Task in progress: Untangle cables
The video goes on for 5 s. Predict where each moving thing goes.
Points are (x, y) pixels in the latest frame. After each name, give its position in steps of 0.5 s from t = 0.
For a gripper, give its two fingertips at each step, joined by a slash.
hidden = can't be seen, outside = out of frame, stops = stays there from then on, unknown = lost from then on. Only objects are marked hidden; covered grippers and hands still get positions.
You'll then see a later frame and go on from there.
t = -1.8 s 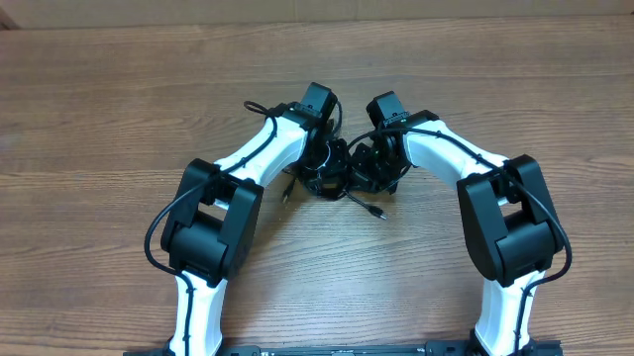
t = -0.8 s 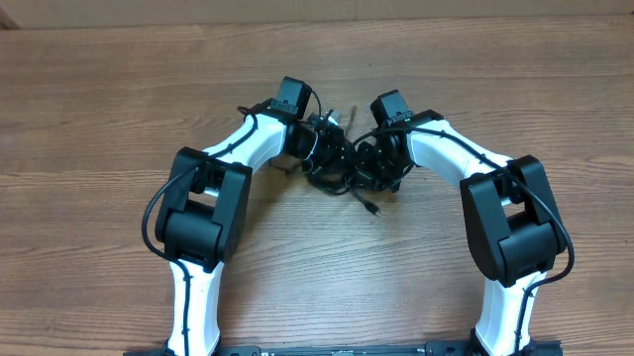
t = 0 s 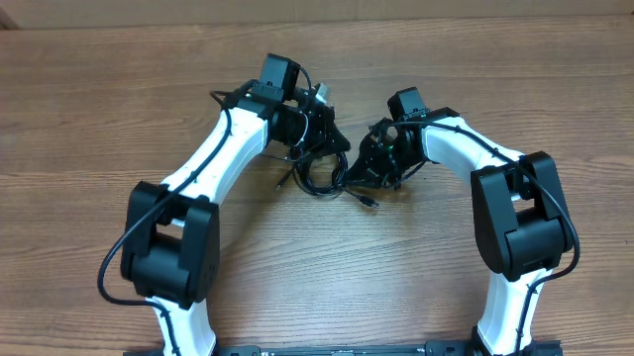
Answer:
robot's left gripper: (348, 146)/(348, 146) (317, 171)/(317, 171) (322, 187)/(322, 187) (329, 172)/(329, 172) (312, 170)/(312, 170) (310, 179)/(310, 179) (311, 179)/(311, 179) (314, 179)/(315, 179) (323, 162)/(325, 162) (331, 176)/(339, 176) (328, 184)/(334, 183)
robot's right gripper: (345, 180)/(347, 181) (332, 168)/(343, 174) (329, 176)/(334, 179) (332, 172)/(339, 176) (326, 173)/(335, 177) (326, 171)/(335, 175) (322, 171)/(334, 175) (330, 183)/(340, 187) (345, 187)/(355, 192) (347, 195)/(347, 195) (349, 194)/(349, 194)

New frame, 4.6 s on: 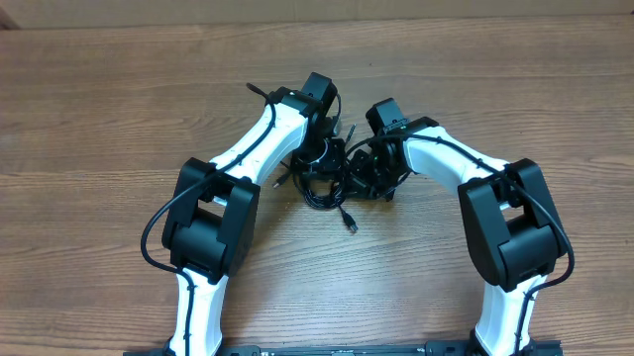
robot's left gripper: (329, 179)/(337, 178) (329, 186)/(335, 185) (339, 186)/(339, 186) (339, 154)/(339, 154) (331, 176)/(338, 172) (324, 185)/(340, 181) (335, 184)/(341, 183) (345, 182)/(346, 182) (349, 171)/(349, 170) (347, 145)/(347, 145) (348, 125)/(348, 125)

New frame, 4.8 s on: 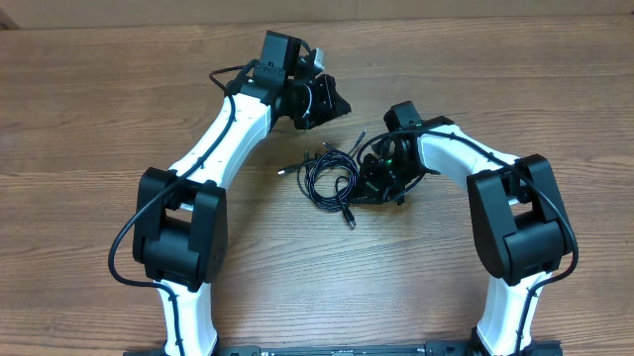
tangled black cables: (330, 179) (330, 179) (330, 179) (330, 179) (331, 180) (333, 171) (347, 150) (349, 136) (347, 127) (341, 123) (339, 150)
robot's left gripper: (349, 108)/(349, 108) (336, 162)/(336, 162) (337, 185)/(344, 183) (330, 186)/(344, 183) (350, 184)/(350, 183) (353, 168)/(353, 168) (366, 143)/(366, 143) (372, 122)/(372, 122) (364, 114)/(364, 114) (353, 109)/(353, 109) (327, 57)/(327, 57)
robot's right gripper: (351, 201)/(351, 201) (351, 200)/(351, 200) (351, 199)/(351, 199) (351, 199)/(351, 199) (353, 200)/(353, 200) (351, 193)/(351, 193) (353, 184)/(353, 184) (355, 170)/(355, 170) (352, 166)/(352, 167) (350, 165)/(350, 165) (352, 201)/(353, 202)

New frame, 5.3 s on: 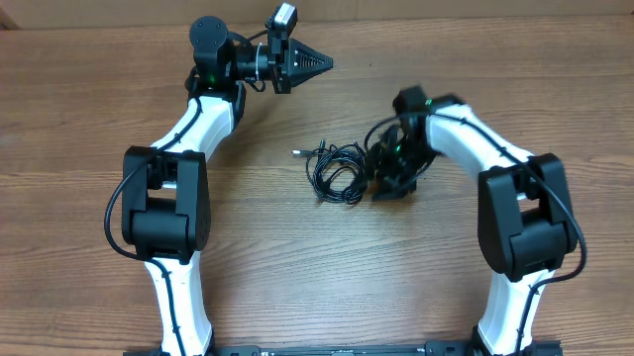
tangled black cables: (338, 171) (338, 171) (338, 171) (338, 171) (339, 170) (333, 164) (283, 146) (264, 149) (260, 161) (258, 167) (273, 167)
robot's left gripper: (331, 63)/(331, 63) (340, 82)/(340, 82) (321, 135)/(321, 135) (322, 142)/(325, 142) (316, 166)/(326, 165) (314, 165)/(314, 165) (263, 162)/(263, 162) (249, 141)/(250, 141) (236, 157)/(257, 150) (236, 155)/(248, 152) (263, 182)/(263, 182)
robot's right gripper: (352, 185)/(372, 195) (358, 180)/(385, 191) (369, 175)/(399, 184) (379, 168)/(409, 179) (379, 170)/(409, 182) (353, 175)/(383, 184) (328, 152)/(358, 165) (326, 150)/(358, 165) (326, 150)/(359, 166) (325, 154)/(357, 171) (292, 171)/(325, 187)

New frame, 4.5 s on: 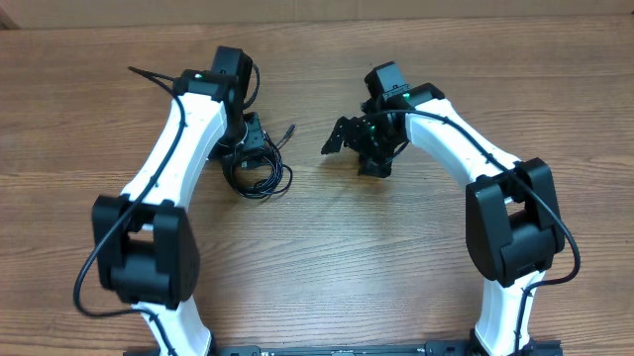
tangled black cables: (258, 167) (274, 167) (287, 167) (287, 164) (287, 164) (287, 164) (289, 166) (288, 165) (292, 168) (298, 170) (296, 160)
robot's left gripper: (238, 157)/(247, 154) (268, 181)/(268, 181) (305, 152)/(305, 152) (273, 161)/(273, 161) (273, 178)/(273, 178) (273, 177)/(273, 177) (275, 178)/(276, 178) (274, 179)/(274, 179) (274, 180)/(274, 180) (280, 120)/(280, 120) (254, 147)/(277, 140)
robot's right gripper: (323, 154)/(356, 171) (291, 172)/(326, 187) (327, 159)/(361, 180) (329, 157)/(358, 174) (315, 167)/(336, 179) (305, 173)/(323, 183) (333, 171)/(333, 171) (342, 140)/(342, 140) (355, 132)/(355, 132) (366, 146)/(369, 147) (361, 140)/(369, 142)

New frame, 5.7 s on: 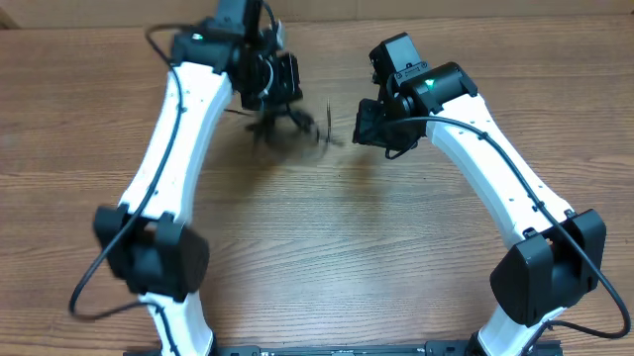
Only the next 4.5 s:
tangled black cables: (287, 130) (295, 140) (310, 146) (335, 146) (328, 159) (328, 163) (332, 162) (334, 160) (329, 154) (324, 148)
robot's left gripper: (300, 94)/(300, 94) (300, 100)/(300, 100) (320, 109)/(320, 108) (337, 101)/(338, 101) (302, 110)/(340, 92) (274, 113)/(311, 116) (293, 149)/(317, 156) (298, 152)/(320, 160) (309, 157)/(320, 161) (293, 158)/(293, 158)
robot's right gripper: (357, 137)/(373, 140) (323, 134)/(355, 132) (313, 137)/(338, 127) (314, 133)/(315, 133) (324, 126)/(324, 126) (337, 120)/(337, 120) (338, 121)/(338, 121) (338, 120)/(338, 120) (338, 121)/(338, 121) (367, 112)/(367, 112)

